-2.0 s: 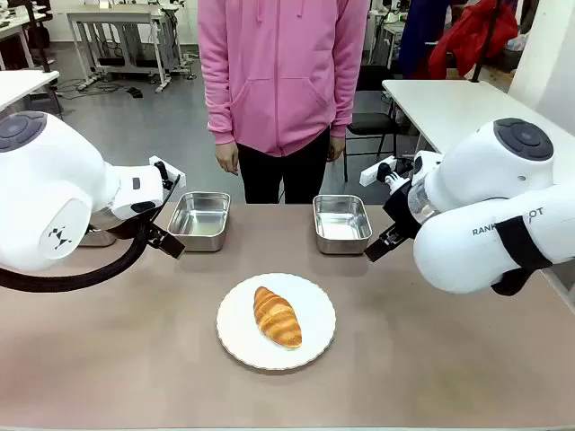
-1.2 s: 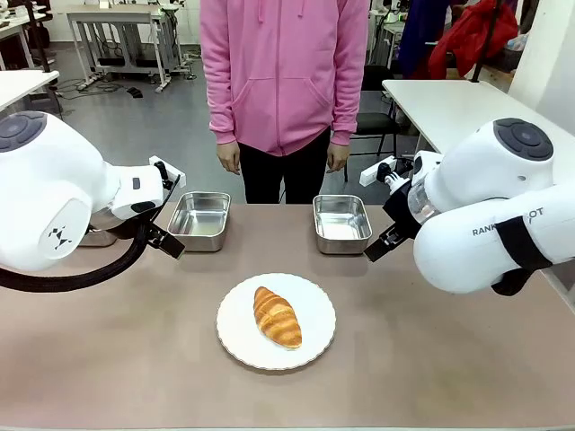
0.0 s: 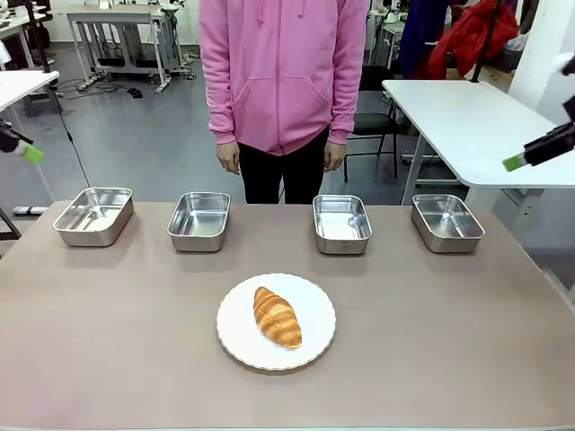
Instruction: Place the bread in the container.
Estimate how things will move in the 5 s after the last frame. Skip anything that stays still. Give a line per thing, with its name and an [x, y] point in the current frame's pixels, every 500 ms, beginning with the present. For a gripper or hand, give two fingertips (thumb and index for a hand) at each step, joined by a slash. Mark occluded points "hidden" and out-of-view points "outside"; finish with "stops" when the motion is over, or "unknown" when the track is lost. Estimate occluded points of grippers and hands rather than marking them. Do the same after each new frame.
robot's left gripper: [46, 166]/[39, 152] [33, 179]/[29, 163] [18, 178]/[15, 163] outside outside outside outside stops
robot's right gripper: [528, 155]/[509, 167] [530, 163]/[514, 175] [540, 163]/[524, 174] [547, 145]/[535, 156] [550, 139]/[539, 150] [550, 136]/[539, 145] stops

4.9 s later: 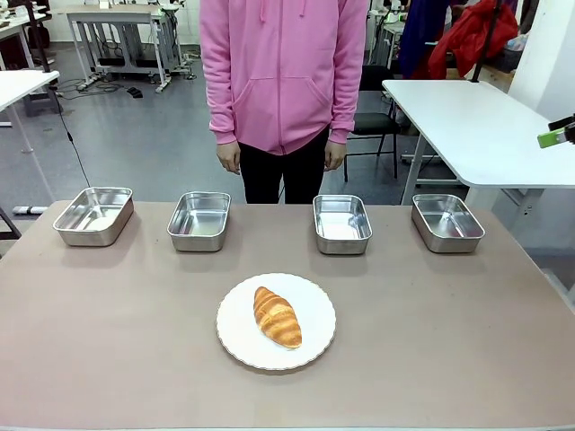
hand on the left: [237, 168]/[238, 174] [237, 168]/[238, 174] [238, 166]/[239, 172] [243, 165]/[244, 171] [248, 164]/[249, 170] [254, 165]/[255, 172] [249, 168]/[249, 175] [236, 170]/[237, 177] [230, 171]/[231, 178] stops
hand on the right: [326, 164]/[325, 171] [326, 164]/[325, 171] [336, 175]/[342, 183] [331, 181]/[338, 190] [327, 185]/[335, 195] stops
robot's right gripper: [550, 133]/[540, 143] [550, 133]/[540, 143] [550, 133]/[540, 143] [551, 133]/[540, 143] [551, 133]/[540, 143] [551, 133]/[540, 143] [538, 129]/[524, 138] [465, 140]/[436, 155] [390, 203]/[350, 222] [370, 222]/[328, 239] [364, 228]/[322, 246]

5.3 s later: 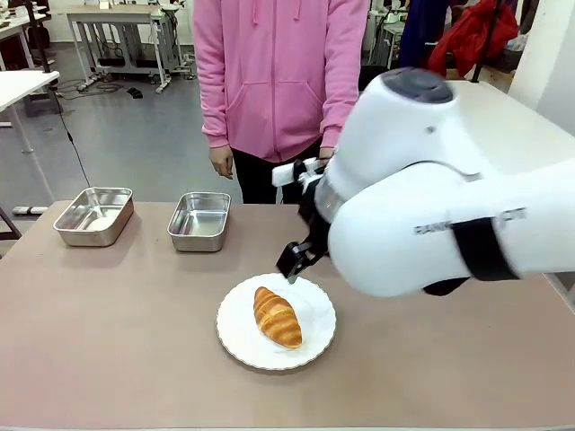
croissant: [278, 317] [278, 317] [278, 317] [278, 317] [279, 317] [279, 315] [279, 314] [299, 274] [318, 234] [334, 203] [337, 207]
robot's right gripper: [331, 260]/[290, 279] [290, 287]/[250, 312] [287, 302]/[249, 328] [293, 308]/[256, 334] [294, 309]/[258, 333] [287, 312]/[259, 330] [287, 311]/[259, 329] [293, 295]/[265, 312] [314, 237]/[285, 249] [349, 196]/[321, 205] [348, 204]/[323, 211]

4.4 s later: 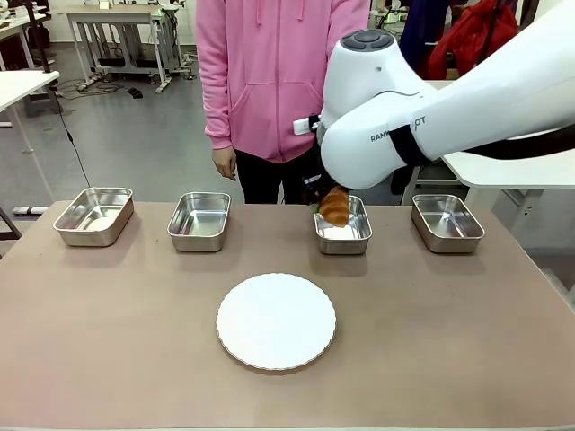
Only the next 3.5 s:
croissant: [333, 202] [337, 206] [340, 211] [344, 219] [342, 226] stops
hand on the right: [327, 183]/[336, 195] [326, 181]/[334, 193] [325, 179]/[333, 190] [325, 179]/[332, 187] [325, 179]/[332, 187] [325, 179]/[332, 187] [326, 173]/[330, 181] [327, 166]/[327, 173]
robot's right gripper: [344, 201]/[316, 210] [349, 201]/[323, 208] [354, 206]/[324, 213] [358, 203]/[325, 212] [358, 202]/[325, 210] [358, 203]/[325, 211] [356, 196]/[323, 205] [389, 190]/[350, 199]

